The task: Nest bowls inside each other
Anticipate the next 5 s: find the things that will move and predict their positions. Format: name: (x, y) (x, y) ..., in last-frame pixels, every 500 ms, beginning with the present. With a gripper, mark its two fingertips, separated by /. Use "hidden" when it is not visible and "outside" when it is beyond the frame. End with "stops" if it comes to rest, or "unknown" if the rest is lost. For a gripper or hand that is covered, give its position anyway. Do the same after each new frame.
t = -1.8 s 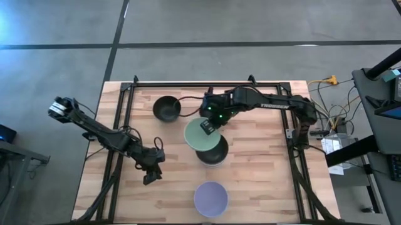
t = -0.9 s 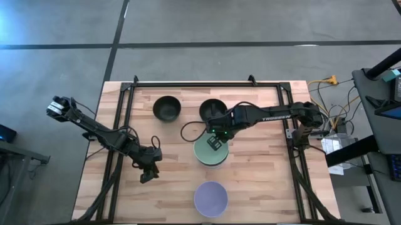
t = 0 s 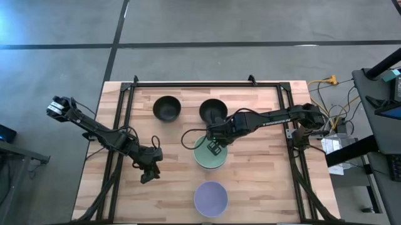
robot's left gripper: (160, 174)/(160, 178) (162, 175)/(161, 179) (162, 175)/(162, 179) (163, 174)/(163, 178) (165, 175)/(164, 179) (182, 157)/(181, 163) (199, 150)/(199, 156) (200, 152)/(200, 158) (188, 150)/(188, 156) (168, 148)/(168, 153) (163, 151)/(164, 156)
robot's right gripper: (220, 141)/(220, 141) (217, 143)/(220, 140) (223, 131)/(227, 127) (221, 139)/(221, 139) (219, 140)/(219, 140) (225, 164)/(225, 163) (230, 171)/(230, 171) (233, 177)/(233, 177) (234, 180)/(235, 179) (228, 183)/(231, 181) (224, 191)/(227, 189)

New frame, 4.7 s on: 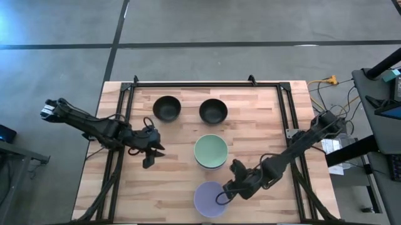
lavender bowl: (211, 199) (212, 198) (217, 194) (210, 152) (210, 144) (211, 146) (212, 148) stops
robot's left gripper: (165, 150)/(165, 155) (163, 152)/(164, 157) (164, 152)/(164, 157) (166, 150)/(166, 155) (171, 151)/(171, 156) (172, 151)/(172, 156) (176, 152)/(176, 157) stops
robot's right gripper: (225, 188)/(228, 186) (225, 191)/(227, 190) (226, 184)/(227, 184) (222, 142)/(222, 142) (222, 129)/(222, 129) (221, 135)/(221, 135) (222, 137)/(222, 136) (223, 138)/(223, 138) (223, 138)/(223, 138) (214, 137)/(214, 137) (218, 135)/(218, 135)

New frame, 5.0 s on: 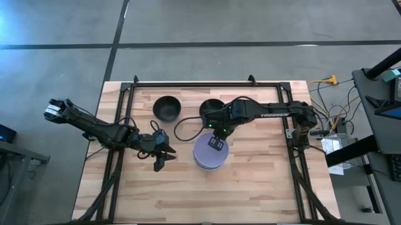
black bowl: (213, 111) (213, 111) (213, 111) (213, 111) (213, 111) (213, 111) (213, 111) (213, 111) (215, 111) (221, 107) (219, 110)
robot's right gripper: (218, 135)/(218, 135) (215, 138)/(216, 138) (215, 139)/(215, 139) (215, 140)/(215, 139) (212, 141)/(214, 137) (208, 125)/(208, 120) (215, 123)/(215, 120) (220, 123)/(219, 120) (219, 124)/(218, 121) (222, 120)/(222, 120) (223, 122)/(223, 122)

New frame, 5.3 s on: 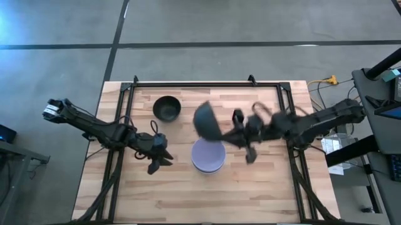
black bowl: (207, 122) (204, 138) (205, 147) (206, 146) (207, 150) (209, 154) stops
robot's left gripper: (173, 159)/(173, 164) (160, 160)/(160, 164) (150, 162)/(149, 166) (147, 164)/(146, 169) stops
robot's right gripper: (218, 137)/(218, 137) (196, 166)/(196, 166) (205, 167)/(205, 167) (208, 165)/(208, 165) (209, 167)/(209, 167) (210, 170)/(210, 170) (211, 170)/(211, 170) (213, 170)/(213, 169) (213, 170)/(213, 170) (211, 171)/(211, 171) (211, 173)/(211, 168)

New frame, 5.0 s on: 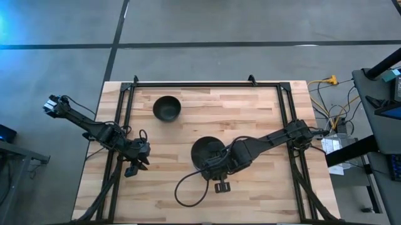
black bowl: (167, 109) (167, 109) (167, 109) (167, 109) (167, 109) (167, 109) (165, 108) (162, 107) (166, 122) (177, 145) (199, 152)
robot's left gripper: (148, 165)/(147, 170) (149, 165)/(147, 170) (160, 167)/(158, 171) (171, 138)/(173, 141) (176, 120)/(179, 124) (174, 113)/(177, 116) (173, 116)/(176, 119) (173, 117)/(173, 117) (169, 130)/(169, 130) (159, 160)/(159, 160) (181, 159)/(181, 159)
robot's right gripper: (211, 173)/(211, 168) (212, 166)/(212, 162) (230, 145)/(230, 141) (234, 143)/(234, 140) (234, 140)/(234, 138) (235, 148)/(235, 145) (235, 149)/(235, 146) (236, 152)/(236, 150) (239, 139)/(238, 136) (231, 143)/(231, 140) (232, 148)/(231, 146)

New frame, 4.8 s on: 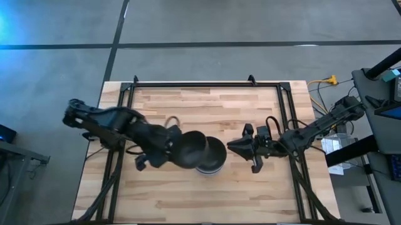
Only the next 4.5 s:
green bowl: (209, 156) (209, 156) (209, 156) (209, 156) (209, 156) (209, 156) (206, 156) (202, 156) stops
lavender bowl: (208, 154) (208, 154) (208, 154) (208, 154) (208, 154) (208, 154) (205, 154) (202, 154) stops
black bowl: (209, 154) (209, 154) (209, 154) (209, 154) (209, 154) (208, 153) (205, 153) (202, 153) stops
black bowl: (189, 150) (214, 155) (212, 149) (210, 150) (208, 153) (207, 151) (205, 151) (202, 151) stops
robot's left gripper: (173, 160)/(173, 160) (199, 165)/(199, 165) (201, 162)/(201, 162) (197, 163)/(197, 163) (196, 165)/(196, 165) (197, 161)/(195, 163) (195, 154)/(191, 161) (184, 145)/(181, 154) (178, 146)/(176, 155) (190, 150)/(189, 158)
robot's right gripper: (228, 146)/(227, 144) (247, 143)/(247, 142) (263, 146)/(262, 144) (262, 148)/(261, 146) (261, 150)/(261, 148) (260, 151)/(259, 149) (250, 156)/(249, 155) (213, 164)/(212, 162) (204, 162)/(204, 160) (211, 156)/(211, 154)

